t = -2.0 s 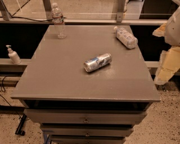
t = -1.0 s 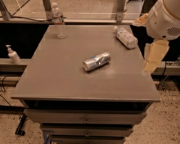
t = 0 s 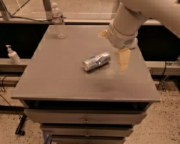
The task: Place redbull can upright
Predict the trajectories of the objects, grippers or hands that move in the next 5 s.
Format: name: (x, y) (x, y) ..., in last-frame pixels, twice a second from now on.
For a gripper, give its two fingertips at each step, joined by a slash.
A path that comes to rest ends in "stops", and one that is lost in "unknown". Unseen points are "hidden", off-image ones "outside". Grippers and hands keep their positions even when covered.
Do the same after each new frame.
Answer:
silver and blue Red Bull can: (97, 62) (96, 61) (95, 61) (94, 59) (92, 57) (90, 38) (86, 31) (100, 41) (108, 44) (101, 24) (102, 16)
robot gripper with yellow fingers: (99, 35)/(121, 70) (98, 41)/(116, 69) (97, 46)/(111, 67) (97, 50)/(106, 64) (98, 50)/(103, 59) (97, 30)/(103, 42) (93, 22)/(101, 36) (104, 30)/(113, 43) (111, 30)/(120, 44) (103, 8)/(112, 24) (103, 1)/(113, 15)

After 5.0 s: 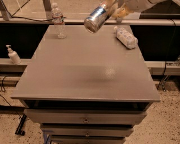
silver and blue Red Bull can: (102, 16) (102, 15) (101, 11) (96, 11) (99, 11) (103, 14) (109, 20) (106, 20) (106, 23) (109, 30) (110, 39)
robot gripper with yellow fingers: (103, 1)/(113, 15) (104, 0)/(113, 12) (103, 0)/(109, 5) (98, 0)/(104, 3) (100, 0)/(105, 2) (101, 0)/(104, 1) (104, 0)/(105, 1) (101, 0)/(101, 2) (101, 3)/(101, 8) (104, 10)/(104, 19) (105, 22)/(107, 31)

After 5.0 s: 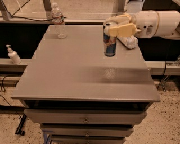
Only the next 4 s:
silver and blue Red Bull can: (110, 39) (109, 47) (110, 53) (111, 56) (112, 58) (113, 58) stops
robot gripper with yellow fingers: (105, 22)/(107, 31) (105, 31)/(106, 40) (105, 38)/(106, 47) (106, 42)/(108, 51) (107, 43)/(109, 53) (109, 41)/(113, 56) (111, 38)/(117, 60) (129, 27)/(139, 55) (159, 9)/(166, 42)

